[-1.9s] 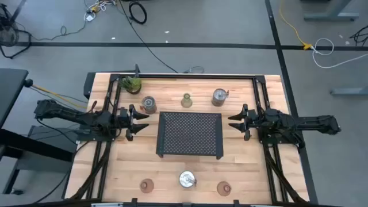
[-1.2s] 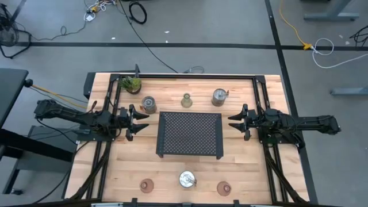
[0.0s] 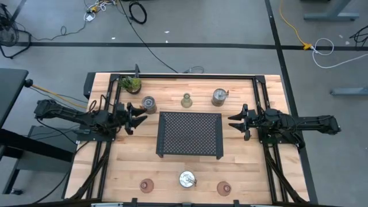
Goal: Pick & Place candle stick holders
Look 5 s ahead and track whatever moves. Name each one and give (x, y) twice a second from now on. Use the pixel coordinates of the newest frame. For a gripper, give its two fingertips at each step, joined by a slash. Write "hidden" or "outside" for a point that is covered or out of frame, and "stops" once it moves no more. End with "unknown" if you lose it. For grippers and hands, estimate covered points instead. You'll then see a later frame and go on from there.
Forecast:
robot's left gripper: (147, 109)/(147, 115) (138, 97)/(140, 98) (143, 102)/(144, 103) stops
robot's right gripper: (228, 124)/(228, 118) (229, 116)/(230, 111) (235, 114)/(233, 111) (240, 98)/(236, 95) (238, 66)/(246, 57) (213, 64)/(223, 54) (210, 71)/(217, 57) (215, 65)/(227, 53) (224, 58)/(240, 49) (227, 57)/(244, 51) (224, 71)/(237, 65)

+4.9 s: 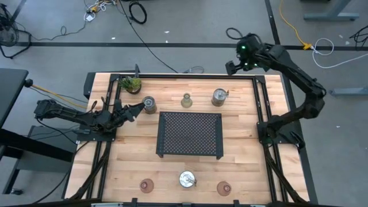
glass jar with metal lid: (219, 97) (219, 97) (219, 97) (218, 97) (217, 97) (215, 97) (215, 97) (215, 97) (216, 90) (213, 99) (210, 110)
robot's right gripper: (227, 69)/(241, 64) (222, 89)/(232, 79) (217, 92)/(226, 82) (218, 102)/(225, 91) (213, 100)/(221, 89) (212, 101)/(220, 90) (212, 101)/(220, 92) (211, 99)/(218, 91) (212, 94)/(219, 86) (212, 102)/(218, 92) (211, 125)/(217, 112)

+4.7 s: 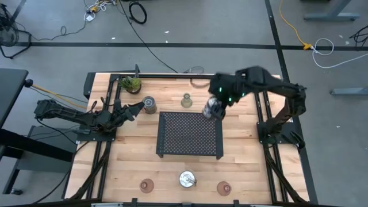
glass jar with metal lid: (212, 108) (210, 112) (208, 117) (206, 121) stops
robot's right gripper: (211, 113)/(218, 102) (207, 125)/(213, 112) (207, 123)/(213, 111) (205, 124)/(211, 111) (203, 125)/(208, 112) (203, 126)/(208, 111) (202, 114)/(207, 99) (194, 84)/(202, 74) (186, 94)/(193, 85) (184, 96)/(190, 89) (186, 100)/(192, 93)

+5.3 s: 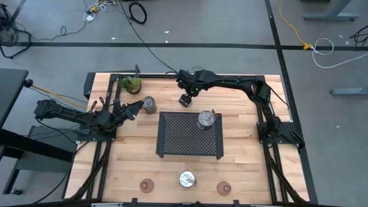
green glass candlestick holder: (186, 101) (186, 101) (186, 101) (182, 104) (181, 105) (181, 106) (180, 106) (180, 106) (180, 105) (181, 102) (183, 99)
robot's right gripper: (184, 100)/(190, 93) (183, 100)/(188, 94) (183, 100)/(187, 96) (185, 98)/(186, 97) (183, 100)/(184, 99) (180, 107)/(183, 103) (178, 106)/(181, 102) (177, 107)/(180, 103) (177, 107)/(179, 105) (179, 103)/(180, 103) (181, 90)/(181, 90)

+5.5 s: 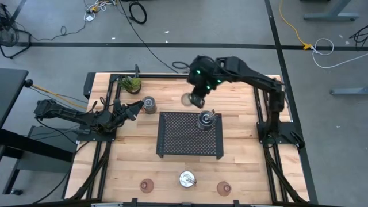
green glass candlestick holder: (189, 99) (197, 135) (205, 142) stops
robot's left gripper: (142, 101)/(144, 103) (142, 101)/(144, 102) (143, 103)/(145, 104) (144, 104)/(146, 106) (144, 104)/(146, 106) (144, 104)/(146, 107) (136, 97)/(140, 101) (143, 100)/(151, 106) (143, 98)/(152, 103) stops
robot's right gripper: (191, 96)/(192, 96) (199, 131)/(199, 131) (207, 139)/(207, 139) (204, 140)/(205, 140) (208, 140)/(208, 137) (212, 131)/(213, 128) (215, 121)/(216, 118) (217, 123)/(217, 120) (228, 117)/(228, 114) (231, 112)/(232, 109) (231, 110)/(232, 107)

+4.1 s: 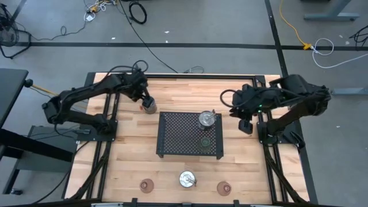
robot's left gripper: (142, 97)/(152, 103) (142, 98)/(151, 103) (143, 97)/(152, 103) (145, 100)/(154, 105) (145, 99)/(155, 105) (146, 99)/(155, 104) (147, 100)/(155, 106) (147, 101)/(156, 106) (147, 101)/(157, 107) (149, 105)/(159, 112) (149, 104)/(158, 111)

